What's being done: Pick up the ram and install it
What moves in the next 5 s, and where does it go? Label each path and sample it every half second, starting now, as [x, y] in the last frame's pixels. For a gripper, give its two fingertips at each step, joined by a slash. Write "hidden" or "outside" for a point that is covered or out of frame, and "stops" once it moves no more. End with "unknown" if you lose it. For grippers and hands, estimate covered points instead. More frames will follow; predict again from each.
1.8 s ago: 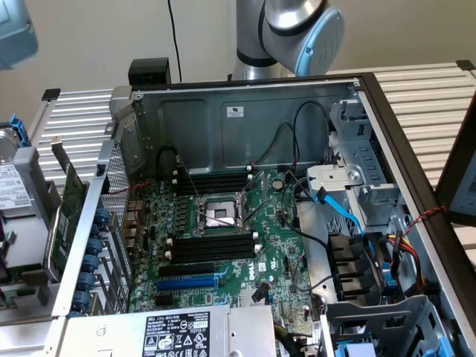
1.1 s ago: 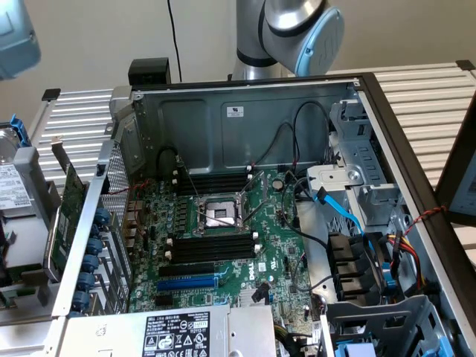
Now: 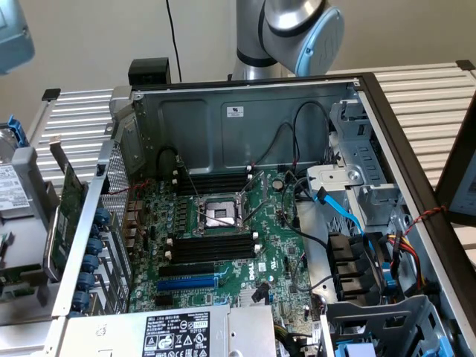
green RAM stick: [12, 293] [9, 282] [7, 271] [5, 258] [5, 246] [6, 234] [8, 222] [11, 208] [13, 193] [16, 175] [27, 168]

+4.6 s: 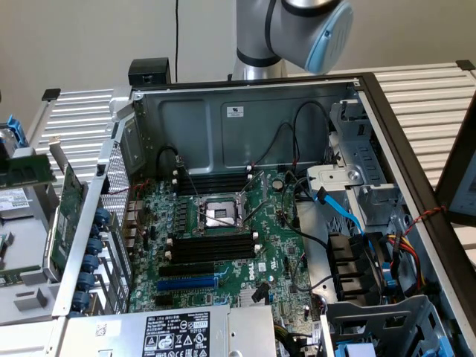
green RAM stick: [16, 172] [30, 167] [43, 161] [56, 156] [69, 151] [85, 145] [102, 140] [118, 135] [136, 128] [152, 123] [166, 119]
black robot gripper: outside outside outside outside [89, 146]/[91, 141] [100, 142]/[102, 137] [117, 136]/[119, 132] [133, 131]/[134, 127] [151, 125]/[152, 121] [167, 121]/[168, 116] [181, 117]/[182, 112]

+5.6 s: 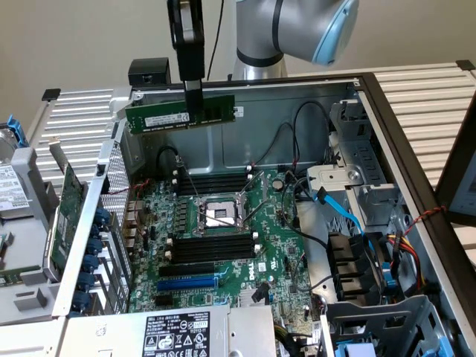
green RAM stick: [181, 115] [186, 109] [191, 104] [196, 104] [198, 103] [198, 104] [198, 110] [198, 115] [198, 121] [197, 128] [198, 135]
black robot gripper: [195, 112]/[196, 108] [200, 106]/[201, 102] [205, 101]/[205, 97] [210, 101]/[210, 97] [211, 100]/[211, 97] [211, 102]/[211, 98] [211, 107]/[211, 104] [211, 113]/[211, 109] [211, 119]/[211, 115] [210, 126]/[210, 122] [210, 133]/[210, 129]

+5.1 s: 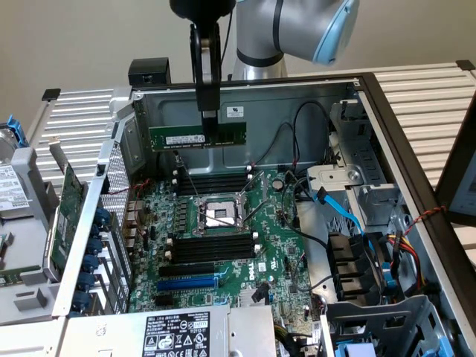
green RAM stick: [198, 137] [199, 144] [200, 154] [202, 162] [204, 169] [207, 175] [208, 180] [208, 185] [209, 190] [210, 196] [210, 201]
black robot gripper: [210, 135]/[210, 131] [211, 142]/[211, 138] [212, 152]/[212, 149] [214, 162]/[214, 158] [216, 168]/[216, 165] [218, 174]/[218, 170] [219, 179]/[219, 176] [219, 184]/[219, 181] [220, 190]/[220, 186] [220, 195]/[220, 191] [221, 200]/[221, 196]

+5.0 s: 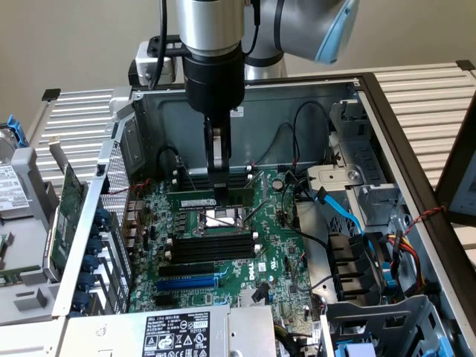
green RAM stick: [210, 201] [211, 206] [211, 211] [212, 213] [212, 215] [212, 216] [212, 217] [212, 219] [213, 222] [213, 224] [213, 226]
black robot gripper: [221, 200]/[221, 196] [221, 205]/[221, 201] [222, 210]/[222, 207] [222, 212]/[222, 209] [222, 214]/[222, 210] [222, 215]/[222, 211] [222, 216]/[222, 213] [222, 219]/[222, 215] [222, 221]/[222, 217] [222, 223]/[222, 220] [222, 225]/[222, 222]

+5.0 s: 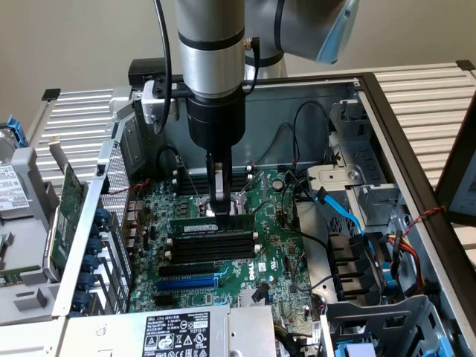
green RAM stick: [213, 226] [212, 227] [213, 228] [213, 230] [213, 231] [213, 232] [213, 233] [212, 235] [212, 236] stops
black robot gripper: [222, 225]/[222, 222] [222, 226]/[222, 222] [222, 227]/[222, 223] [223, 229]/[223, 225] [223, 230]/[223, 227] [223, 231]/[223, 228] [222, 233]/[222, 229] [222, 234]/[222, 230] [222, 236]/[222, 232] stops

